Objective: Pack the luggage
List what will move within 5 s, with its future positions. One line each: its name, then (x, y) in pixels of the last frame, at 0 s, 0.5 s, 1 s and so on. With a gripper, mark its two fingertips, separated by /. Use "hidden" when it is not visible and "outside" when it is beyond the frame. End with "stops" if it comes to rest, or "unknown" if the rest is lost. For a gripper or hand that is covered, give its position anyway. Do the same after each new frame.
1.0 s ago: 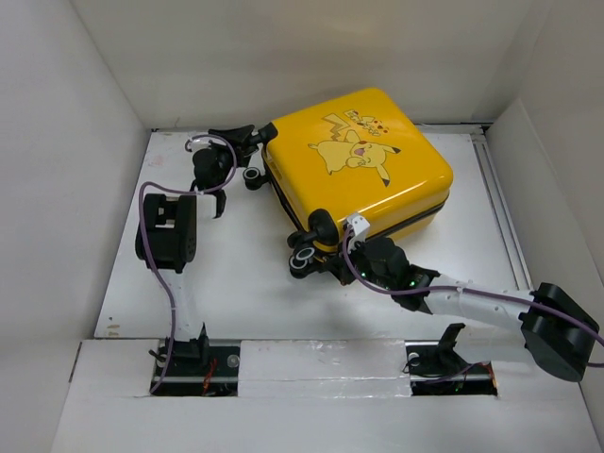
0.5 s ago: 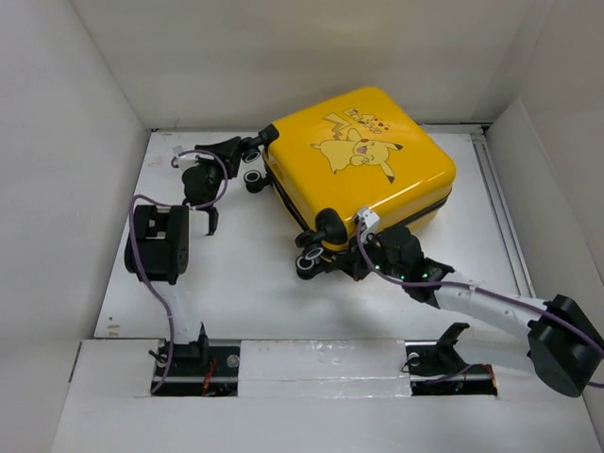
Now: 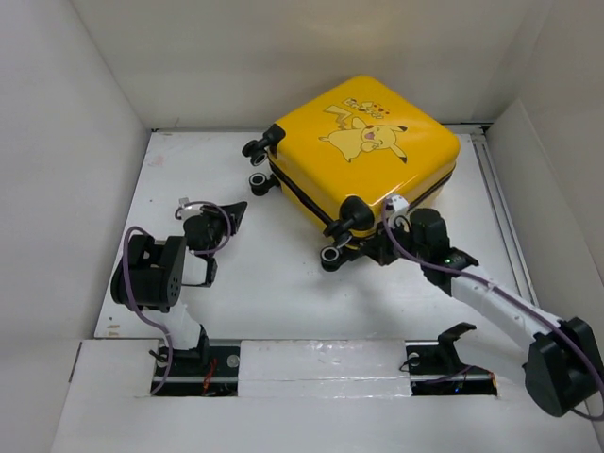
yellow Pikachu suitcase: (360, 163) (371, 171) (368, 169) (368, 169) (368, 169) (368, 169) (366, 169) (359, 172) (343, 160) (355, 162) (355, 162)
robot's left gripper: (244, 203)/(244, 201) (256, 197)/(259, 180) (266, 204)/(268, 185) (255, 172)/(259, 156) (260, 162)/(264, 146) (262, 163)/(265, 153) (262, 162)/(267, 152) (253, 174)/(257, 165) (257, 193)/(261, 184) (270, 194)/(274, 186) (289, 212)/(295, 205)
robot's right gripper: (360, 247)/(360, 247) (401, 253)/(401, 253) (387, 253)/(387, 253) (387, 253)/(387, 253) (387, 253)/(387, 253) (386, 253)/(386, 253) (376, 256)/(376, 256) (367, 258)/(367, 258) (375, 244)/(375, 244) (354, 231)/(354, 231) (310, 229)/(310, 229)

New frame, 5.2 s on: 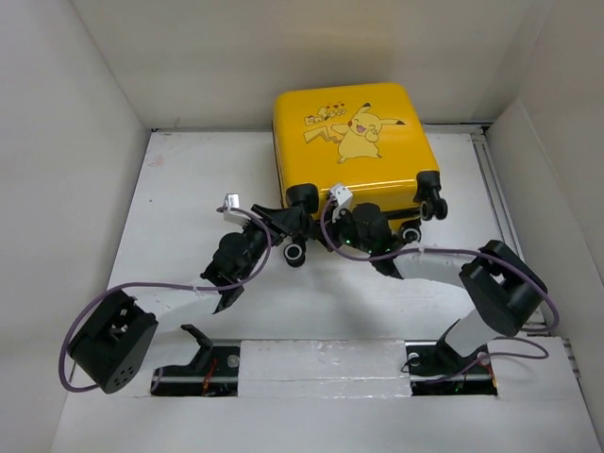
yellow Pikachu suitcase: (355, 162) (355, 161) (362, 162) (380, 161) (396, 150) (390, 152) (385, 157) stops
robot's left gripper: (295, 214)/(301, 208) (290, 207)/(298, 201) (335, 228)/(342, 225) (392, 224)/(397, 221) (417, 220)/(422, 217) (393, 217)/(410, 208) (293, 184)/(311, 191) (326, 236)/(349, 245) (345, 224)/(364, 233) (357, 231)/(360, 233) (340, 218)/(342, 218)
robot's right gripper: (308, 232)/(308, 232) (284, 226)/(284, 226) (328, 246)/(328, 246) (389, 240)/(389, 240) (369, 234)/(369, 234) (350, 231)/(350, 231) (310, 242)/(329, 230) (362, 225)/(393, 218) (376, 226)/(408, 219) (377, 223)/(395, 218) (378, 224)/(395, 219)

